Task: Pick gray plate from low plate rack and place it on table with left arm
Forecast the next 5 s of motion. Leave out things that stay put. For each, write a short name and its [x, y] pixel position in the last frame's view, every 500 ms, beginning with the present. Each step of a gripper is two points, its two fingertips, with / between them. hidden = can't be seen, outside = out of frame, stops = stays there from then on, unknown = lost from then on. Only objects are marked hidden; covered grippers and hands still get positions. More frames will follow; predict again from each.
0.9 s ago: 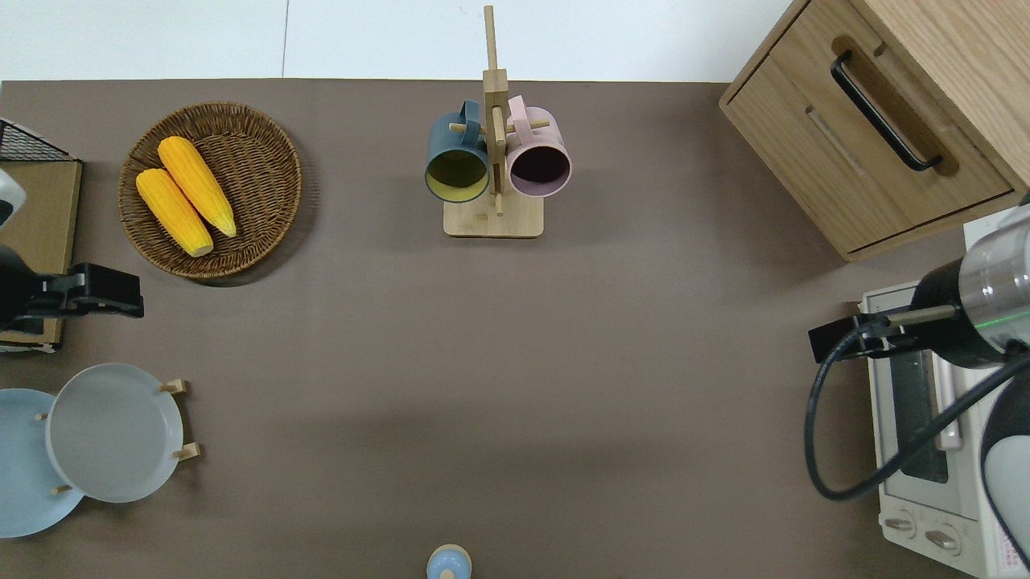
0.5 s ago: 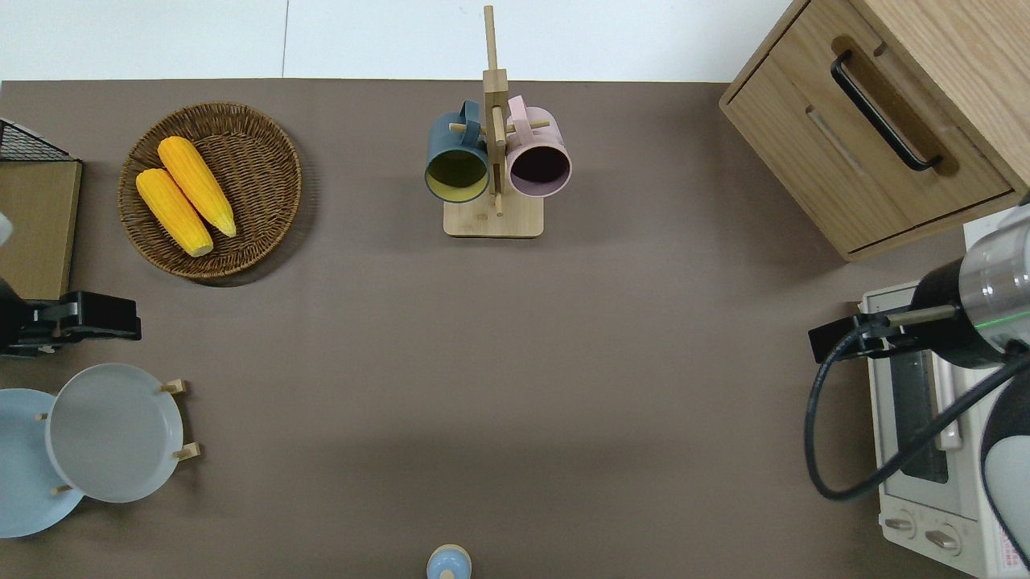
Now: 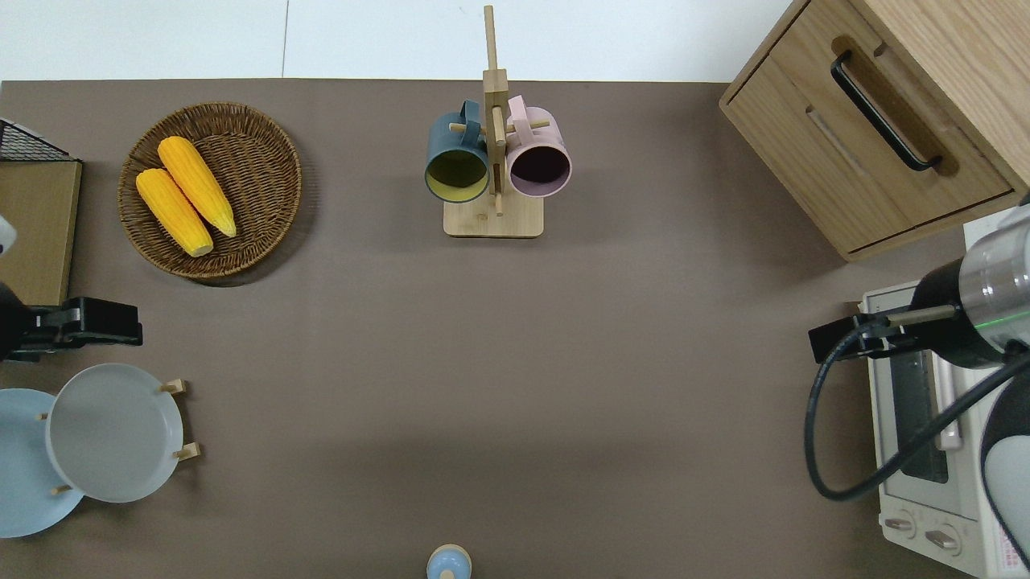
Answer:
gray plate: [114, 433] [114, 433] [114, 433] [114, 433] [114, 433] [111, 432] [97, 427] [104, 425] [199, 421] [275, 427] [313, 429]
left gripper: [140, 320]/[140, 339] [128, 340]/[126, 360] [112, 353]/[109, 374] [105, 361]/[101, 381] [98, 384]/[95, 401] [83, 408]/[80, 422] [65, 405]/[62, 419] [65, 403]/[62, 418] [151, 402]/[149, 418] [231, 409]/[229, 423] [267, 411]/[265, 425]

